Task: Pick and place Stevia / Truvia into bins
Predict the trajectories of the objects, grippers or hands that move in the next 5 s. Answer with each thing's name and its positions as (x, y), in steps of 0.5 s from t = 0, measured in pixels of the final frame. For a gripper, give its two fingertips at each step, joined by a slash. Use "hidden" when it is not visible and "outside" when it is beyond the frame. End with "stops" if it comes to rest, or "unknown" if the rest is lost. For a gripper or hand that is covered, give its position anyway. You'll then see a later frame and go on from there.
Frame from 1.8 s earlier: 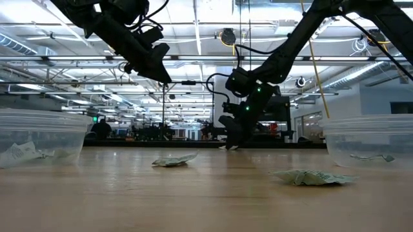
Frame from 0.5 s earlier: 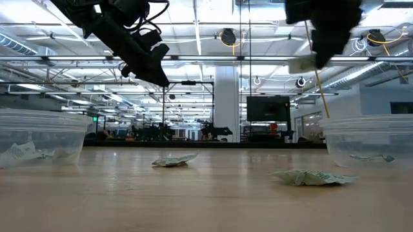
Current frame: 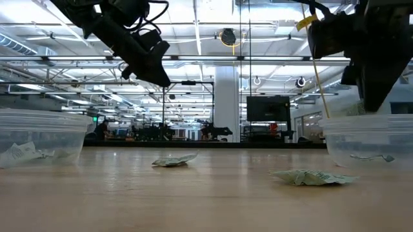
green sweetener packet: (353, 112) (371, 155) stops
green sweetener packet: (174, 160) (174, 160) (174, 160) (174, 160) (175, 160) (178, 160) (182, 159) (182, 159) (130, 109) (72, 70) (35, 131)
robot's left gripper: (168, 86)/(171, 84) (168, 85)/(171, 84) (180, 87)/(180, 83) (171, 119)/(170, 113) (177, 153)/(175, 143) (185, 164)/(178, 161) (179, 171)/(174, 171) (187, 162)/(186, 162) (172, 104)/(171, 102) (64, 66)/(61, 62) (54, 126)/(52, 125)
robot's right gripper: (376, 101)/(375, 103) (352, 84)/(348, 92) (270, 39)/(267, 46) (275, 68)/(272, 74) (266, 58)/(263, 64) (259, 47)/(256, 52) (257, 50)/(254, 55) stops

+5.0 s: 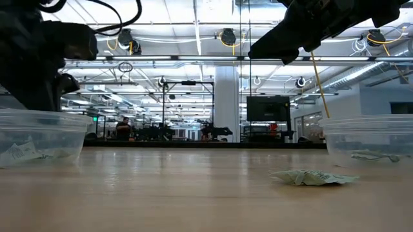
green sweetener packet: (35, 131) (35, 148) stops
robot's left gripper: (54, 126)/(52, 125) (57, 130)/(48, 126) (82, 110)/(70, 102) (145, 53)/(139, 46) (162, 53)/(159, 47) stops
robot's right gripper: (257, 50)/(255, 55) (257, 50)/(255, 55) (282, 21)/(274, 32) outside outside outside outside outside outside outside outside

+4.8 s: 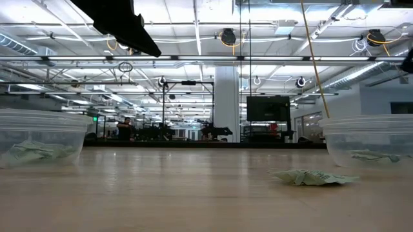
green sweetener packet: (371, 155) (371, 155) (371, 155) (371, 155) (371, 155) (371, 155) (371, 155) (371, 155) (366, 155) (362, 155) (360, 155)
clear plastic tub: (374, 141) (374, 141) (374, 141) (374, 141) (374, 141) (374, 141) (374, 141) (374, 141) (369, 141) (364, 141) (362, 141)
robot's right gripper: outside outside outside outside outside outside outside outside outside (408, 11)/(406, 12) (342, 125)/(340, 125)

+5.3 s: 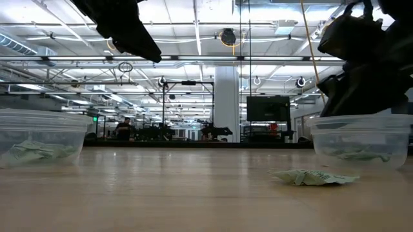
green sweetener packet: (36, 150) (36, 150) (36, 150) (36, 150) (58, 150) (63, 150) (63, 150) (63, 150) (63, 150) (68, 150) (72, 150)
clear plastic tub: (36, 138) (36, 138) (36, 138) (36, 138) (57, 138) (62, 138) (62, 138) (62, 138) (62, 138) (68, 138) (72, 138)
robot's left gripper: (161, 60)/(160, 54) (154, 59)/(151, 49) (20, 70)/outside outside outside outside outside outside outside outside (46, 81)/(46, 81)
robot's right gripper: (333, 119)/(326, 121) (294, 59)/(287, 67) (275, 50)/(269, 55) (274, 48)/(268, 51) (263, 47)/(258, 47) (260, 50)/(255, 51) stops

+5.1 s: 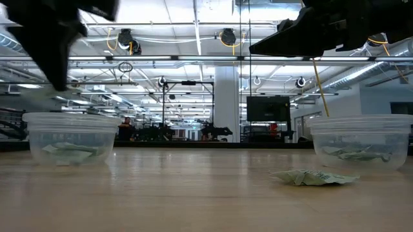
green sweetener packet: (314, 177) (314, 177) (314, 177) (314, 177) (314, 177) (313, 177) (309, 176) (305, 174) (307, 169) (313, 120) (338, 122)
green sweetener packet: (46, 94) (75, 118) (72, 133) (74, 140) stops
robot's left gripper: (62, 89)/(62, 89) (87, 113)/(87, 113) (82, 130)/(82, 131) (87, 129)/(83, 130) (86, 123)/(81, 125) (126, 81)/(124, 82) (128, 79)/(127, 81) stops
robot's right gripper: (260, 50)/(256, 51) (261, 52)/(256, 54) (263, 57)/(259, 59) (263, 57)/(259, 59) (295, 21)/(281, 29) (318, 51)/(283, 67) (345, 148)/(301, 150) (351, 179)/(308, 176) (341, 176)/(314, 174) (318, 67)/(300, 74) (363, 121)/(349, 123)

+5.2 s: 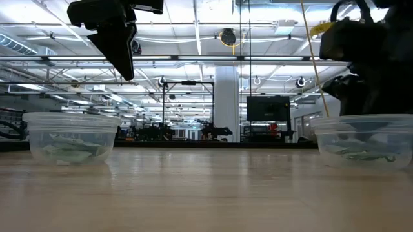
robot's left gripper: (130, 79)/(129, 80) (130, 79)/(129, 81) (106, 61)/(107, 64) (71, 50)/(74, 48) (96, 37)/(94, 29) (78, 13)/(75, 6) (82, 16)/(80, 8) (81, 13)/(73, 5) (94, 27)/(89, 21) (100, 38)/(96, 32) (101, 42)/(96, 36)
robot's right gripper: (367, 128)/(351, 129) (380, 92)/(353, 104) outside outside/(361, 0) outside outside outside outside outside outside outside

